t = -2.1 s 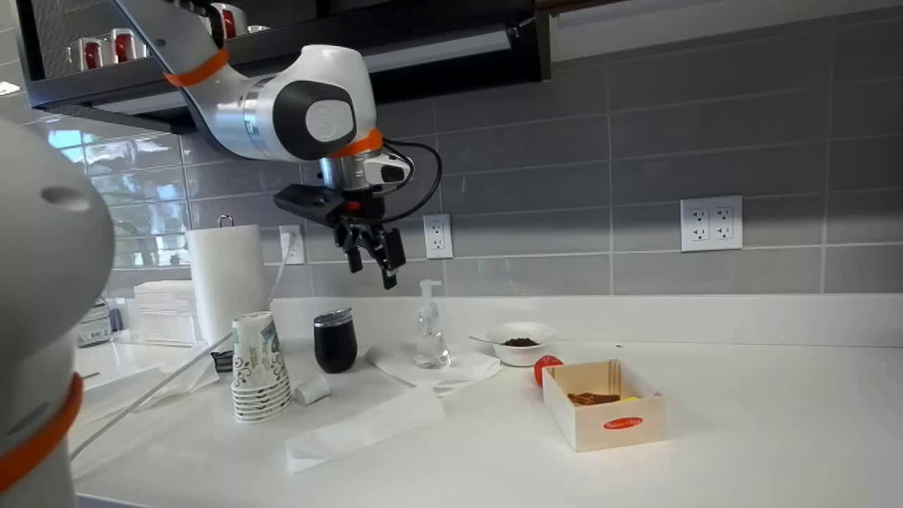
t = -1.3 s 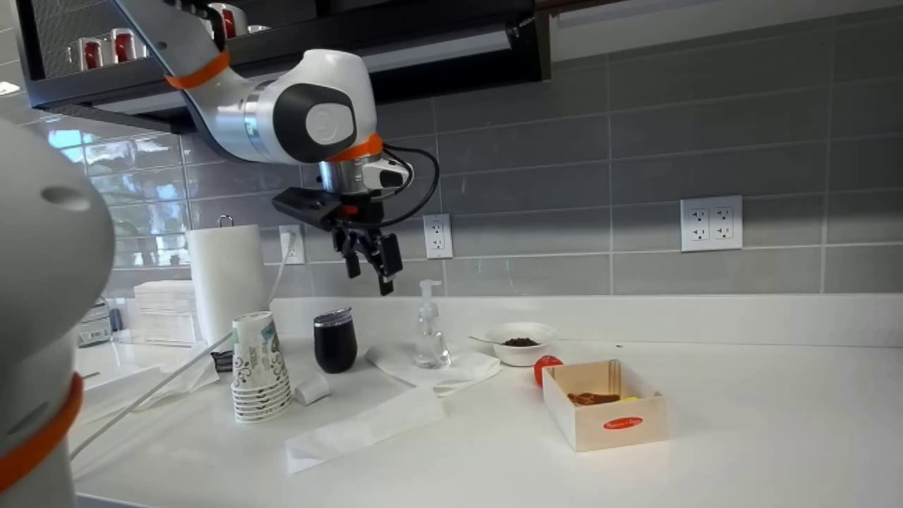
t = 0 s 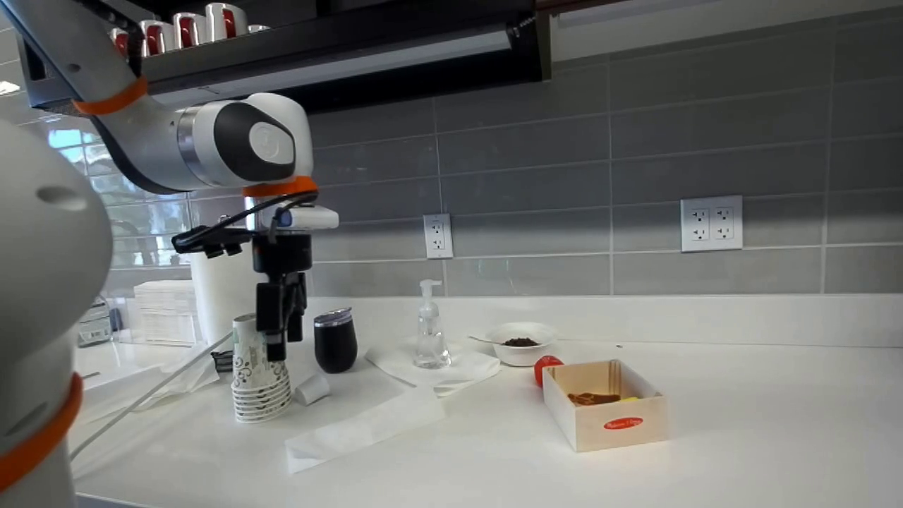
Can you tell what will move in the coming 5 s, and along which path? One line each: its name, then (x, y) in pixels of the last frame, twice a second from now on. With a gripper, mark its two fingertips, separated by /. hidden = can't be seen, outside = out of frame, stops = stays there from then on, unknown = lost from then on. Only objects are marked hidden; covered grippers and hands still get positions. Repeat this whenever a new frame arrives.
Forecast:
gripper: (281, 360)/(295, 343) (271, 375)/(294, 359) (256, 405)/(287, 389) (246, 438)/(285, 420) (257, 458)/(297, 436) (271, 471)/(304, 450) (284, 476)/(294, 469) (289, 473)/(291, 471) (270, 456)/(293, 439) (257, 444)/(293, 416) (269, 445)/(299, 414)

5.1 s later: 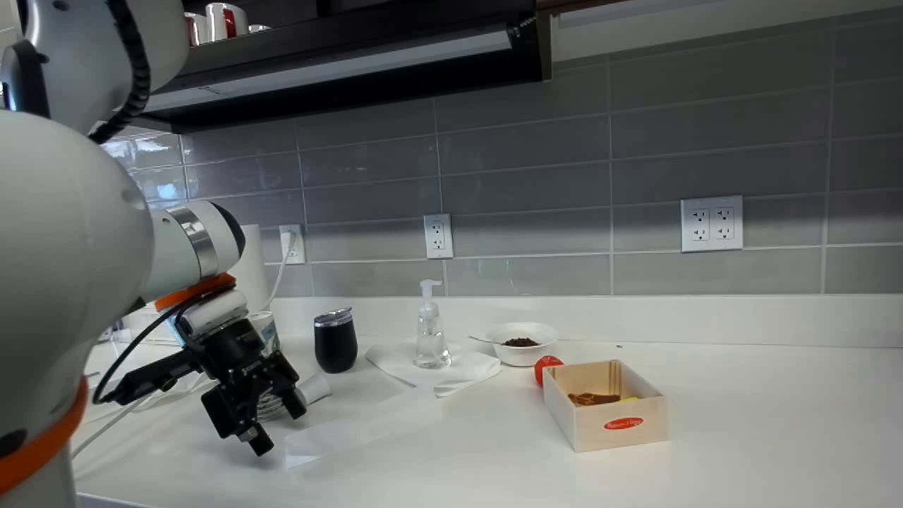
gripper: (270, 448)/(299, 415) (291, 462)/(314, 426) (308, 460)/(327, 425) (299, 462)/(317, 425) (293, 462)/(312, 424) (293, 460)/(307, 433) (301, 446)/(302, 442) (297, 450)/(304, 436) (299, 447)/(302, 441) (290, 452)/(300, 432) (288, 443)/(295, 430)

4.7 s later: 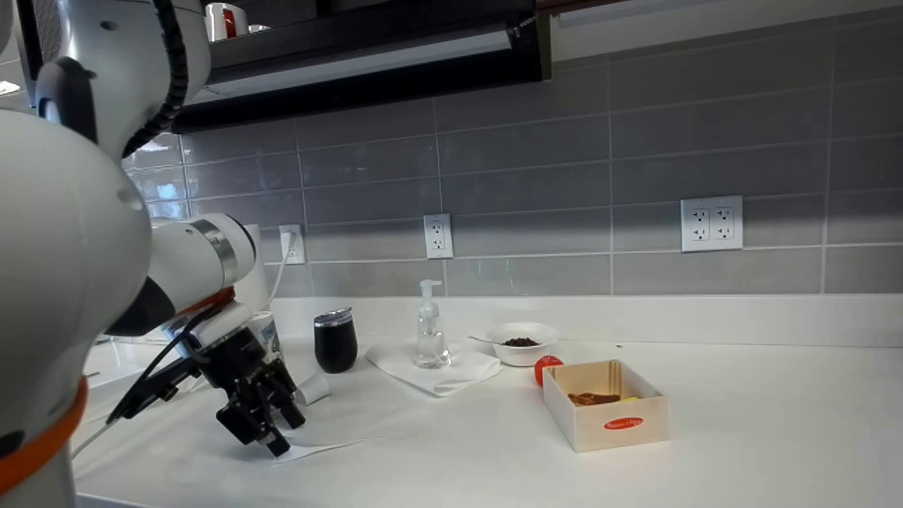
white paper towel sheet: (351, 426) (350, 425) (350, 414) (350, 403) (348, 357) (320, 326) (325, 332) (324, 341) (314, 346) (310, 341) (308, 328)
gripper: (285, 450)/(298, 425) (291, 436)/(293, 433) (296, 421)/(296, 420) (297, 383)/(298, 383) (298, 316)/(298, 316) (300, 272)/(300, 272) (308, 259)/(308, 259) (303, 283)/(303, 283) (287, 290)/(287, 290) (280, 281)/(280, 281) (282, 272)/(282, 272)

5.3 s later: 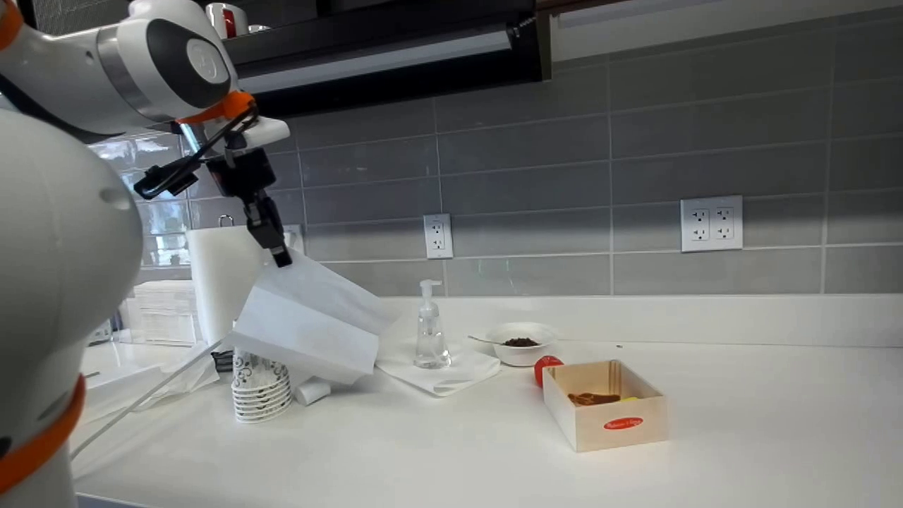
white paper towel sheet: (308, 322) (297, 335) (289, 349) (305, 375) (332, 396) (357, 410) (380, 422) (390, 420) (373, 397) (357, 374) (346, 349)
gripper: (287, 265)/(287, 265) (293, 264)/(293, 263) (272, 290)/(273, 290) (288, 272)/(289, 273) (304, 299)/(305, 299) (328, 342)/(329, 343) (339, 362)/(339, 362) (346, 369)/(346, 369) (353, 330)/(353, 330) (346, 285)/(346, 285) (348, 258)/(348, 258)

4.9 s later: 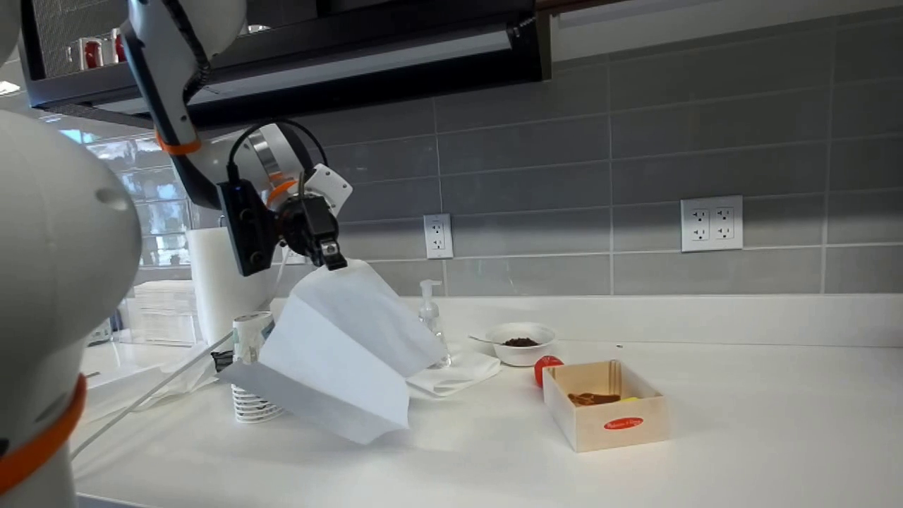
white paper towel sheet: (343, 354) (366, 319) (358, 339) (354, 367) (372, 354) (382, 340) (382, 359) (367, 359) (355, 357) (350, 365) (358, 375)
gripper: (345, 264)/(345, 265) (361, 226)/(361, 227) (364, 254)/(364, 254) (361, 279)/(361, 279) (377, 267)/(377, 268) (390, 257)/(390, 257) (387, 284)/(387, 284) (368, 289)/(368, 290) (358, 290)/(358, 291) (346, 313)/(346, 313) (346, 335)/(346, 335)

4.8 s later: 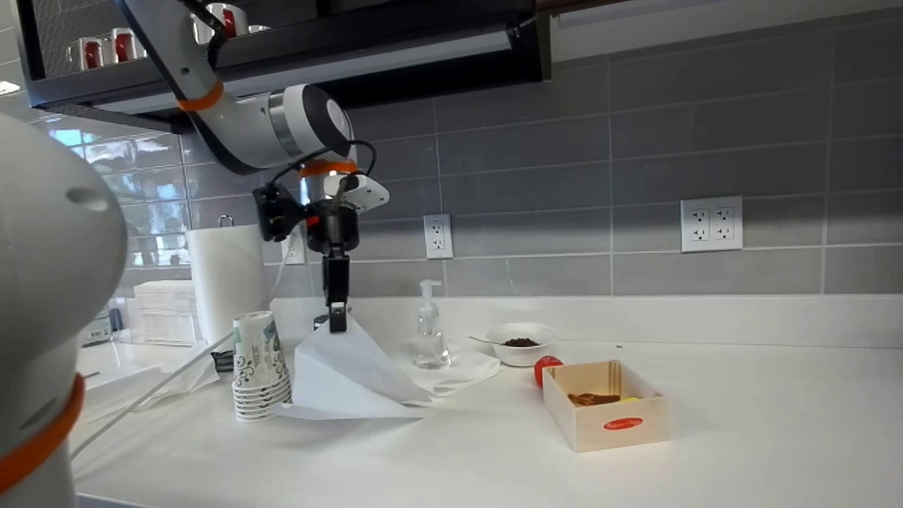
white paper towel sheet: (350, 374) (372, 374) (399, 361) (416, 342) (378, 340) (349, 336) (350, 325) (354, 319) (361, 318) (368, 315) (372, 313)
gripper: (342, 331)/(342, 331) (356, 331)/(356, 331) (388, 304)/(388, 304) (392, 293)/(392, 293) (342, 293)/(342, 293) (320, 284)/(320, 284) (319, 270)/(318, 270) (328, 268)/(328, 268) (341, 278)/(341, 277) (350, 263)/(350, 263) (344, 244)/(344, 245)

